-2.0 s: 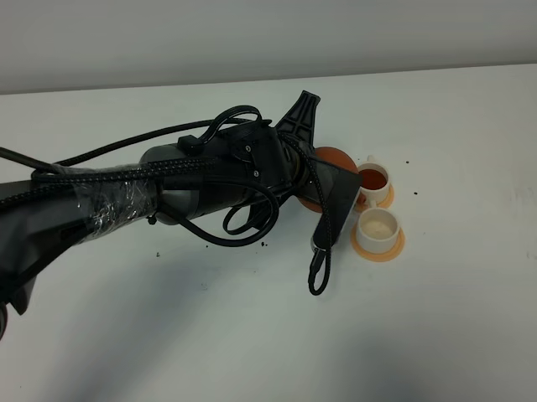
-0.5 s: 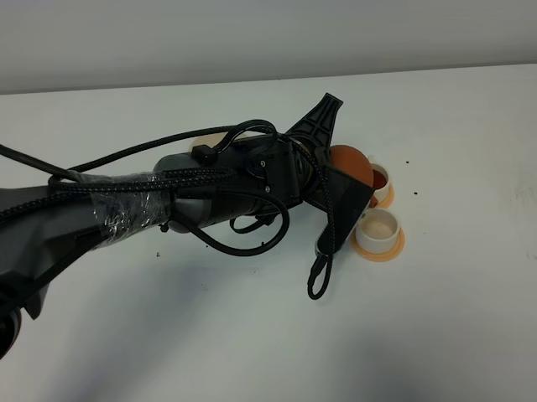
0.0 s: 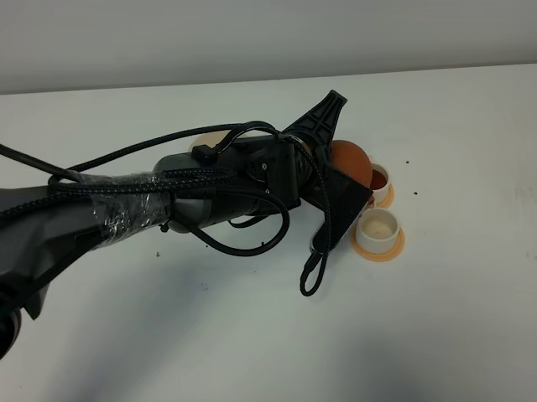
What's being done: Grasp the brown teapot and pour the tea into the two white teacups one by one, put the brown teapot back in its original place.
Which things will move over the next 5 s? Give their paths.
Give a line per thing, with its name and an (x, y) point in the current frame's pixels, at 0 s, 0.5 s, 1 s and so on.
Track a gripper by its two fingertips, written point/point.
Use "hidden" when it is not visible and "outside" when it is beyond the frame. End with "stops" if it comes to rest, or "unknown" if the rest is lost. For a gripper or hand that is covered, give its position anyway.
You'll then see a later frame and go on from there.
brown teapot: (340, 173) (347, 168) (350, 166) (352, 163) (354, 161) (355, 160) stops
black robot gripper: (315, 149)/(306, 158) (324, 142)/(316, 151) (328, 139)/(319, 147) (332, 136)/(323, 143) (335, 133)/(326, 139) (336, 131)/(327, 138) (339, 131)/(330, 138) (340, 131)/(330, 137) (340, 131)/(330, 137) stops

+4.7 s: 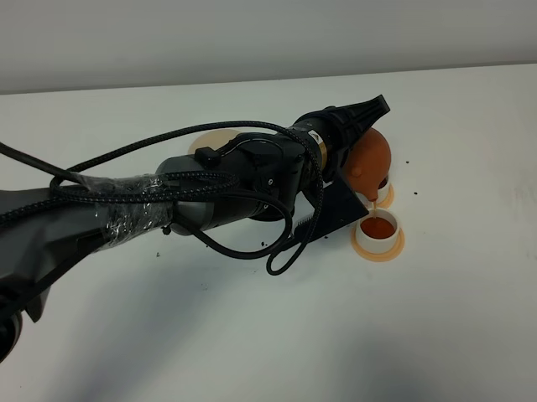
brown teapot: (358, 160) (359, 160) (361, 160) (363, 160) (366, 159) (358, 160) (330, 180) (310, 204) (310, 215) (310, 225) (290, 205)
black robot gripper: (343, 130)/(333, 135) (344, 130)/(334, 135) (346, 130)/(336, 135) (347, 129)/(337, 135) (348, 129)/(338, 136) (337, 132)/(328, 140) (299, 160)/(294, 170) (272, 195)/(272, 206) (273, 215)/(276, 225) (274, 232)/(279, 241) (254, 217)/(260, 226)

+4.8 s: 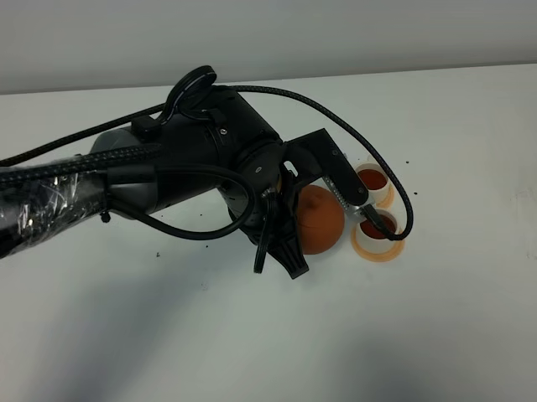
brown teapot: (310, 220) (246, 173) (232, 161) (219, 151) (213, 141) (215, 134) (220, 137) (223, 141) (226, 146) stops
black robot gripper: (274, 229)/(279, 238) (211, 192)/(220, 200) (203, 183)/(212, 188) (195, 175)/(204, 179) (190, 165)/(200, 169) (193, 158)/(202, 162) (197, 161)/(206, 165) (198, 166)/(208, 170) (199, 171)/(211, 175) (129, 222)/(158, 234) outside

